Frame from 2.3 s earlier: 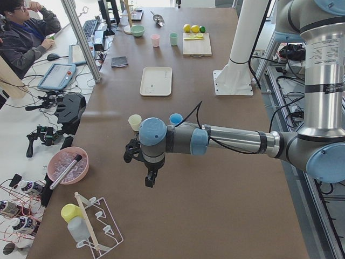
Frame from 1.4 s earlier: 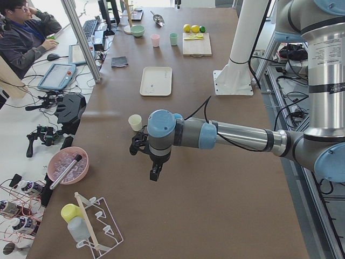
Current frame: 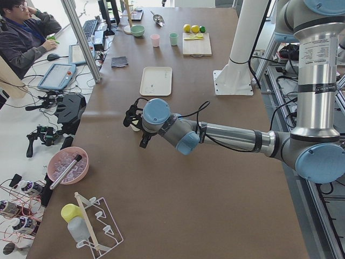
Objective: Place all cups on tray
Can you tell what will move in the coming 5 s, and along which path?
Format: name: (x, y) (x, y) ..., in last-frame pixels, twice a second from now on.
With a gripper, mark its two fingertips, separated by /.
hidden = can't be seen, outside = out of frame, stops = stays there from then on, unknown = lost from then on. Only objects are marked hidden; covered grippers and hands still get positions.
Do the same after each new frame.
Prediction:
blue cup: (176, 121) hidden hidden hidden hidden (174, 117) (168, 103) (163, 88) (161, 83) stops
robot's left gripper: (144, 142)/(152, 125) (155, 134)/(159, 119) (161, 130)/(165, 117) (167, 129)/(171, 117) (172, 130)/(175, 119) (174, 128)/(175, 126) (174, 119)/(174, 119) (163, 94)/(163, 93) (157, 87)/(157, 87) (162, 87)/(162, 87) (156, 90)/(158, 80)
robot's right gripper: (163, 8)/(163, 6) (161, 21)/(162, 17) (162, 24)/(162, 20) stops

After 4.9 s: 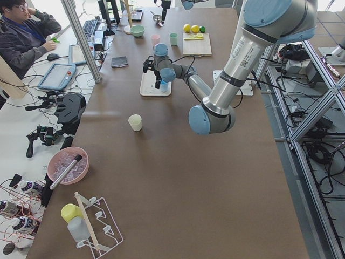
pale yellow cup: (135, 122) (135, 122) (135, 122) (136, 122) (137, 122) (138, 121) (135, 113) (143, 94) (147, 85) stops
robot's left gripper: (158, 89)/(160, 81) (138, 102)/(143, 90) (127, 120)/(134, 109) (125, 130)/(133, 119) (131, 132)/(138, 122) (136, 130)/(139, 126) (133, 120)/(133, 119) (139, 101)/(139, 101) (148, 87)/(148, 87) (148, 87)/(149, 82) (141, 87)/(144, 77)

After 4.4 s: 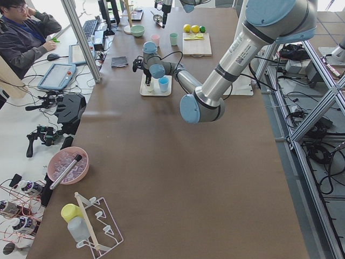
green cup: (174, 39) (174, 39) (174, 39) (174, 39) (174, 39) (170, 44) (165, 50) (163, 57) (163, 64) (164, 68) (164, 69)
robot's left gripper: (148, 86)/(149, 84) (144, 86)/(146, 76) (130, 98)/(135, 87) (127, 105)/(134, 94) (127, 105)/(134, 94) (128, 105)/(134, 94) (128, 105)/(135, 94) (129, 106)/(135, 94) (130, 105)/(136, 94) (131, 106)/(137, 95) (137, 115)/(144, 104)
robot's right gripper: (163, 29)/(164, 24) (164, 30)/(164, 25) (170, 32)/(170, 27) (175, 36)/(174, 31) (172, 40)/(172, 35) (172, 39)/(171, 38) (166, 43)/(166, 43) (162, 60)/(162, 59) (163, 65)/(163, 64) (157, 57)/(159, 52) (153, 34)/(153, 28)

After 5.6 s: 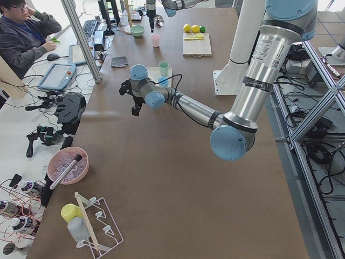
pink cup: (155, 40) (155, 41) (155, 41) (155, 46) (155, 54) (154, 63) (154, 66) (154, 68) stops
robot's left gripper: (137, 115)/(144, 104) (137, 115)/(144, 104) (137, 115)/(144, 104) (137, 116)/(144, 105) (137, 118)/(145, 107) (139, 123)/(146, 111) (140, 125)/(147, 113) (141, 136)/(148, 124) (143, 169)/(151, 153) (148, 192)/(156, 173) (151, 189)/(158, 169)
robot's right gripper: (153, 33)/(151, 28) (154, 38)/(153, 33) (156, 42)/(155, 38) (154, 41)/(154, 40) (153, 51)/(153, 51) (155, 62)/(156, 62) (154, 65)/(155, 63) (148, 57)/(150, 51) (148, 32)/(148, 27) (158, 14)/(156, 9) (173, 12)/(172, 8)

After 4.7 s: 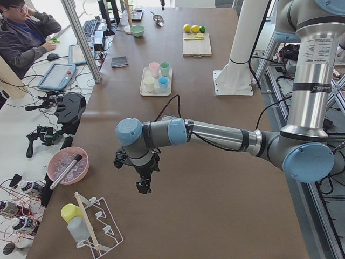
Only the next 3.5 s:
robot's left gripper: (149, 191)/(157, 172) (150, 187)/(158, 168) (148, 179)/(157, 161) (145, 178)/(154, 160) (145, 180)/(155, 162) (144, 178)/(154, 160) stops
robot's right gripper: (164, 12)/(162, 7) (176, 12)/(175, 7) (177, 9)/(176, 4) stops

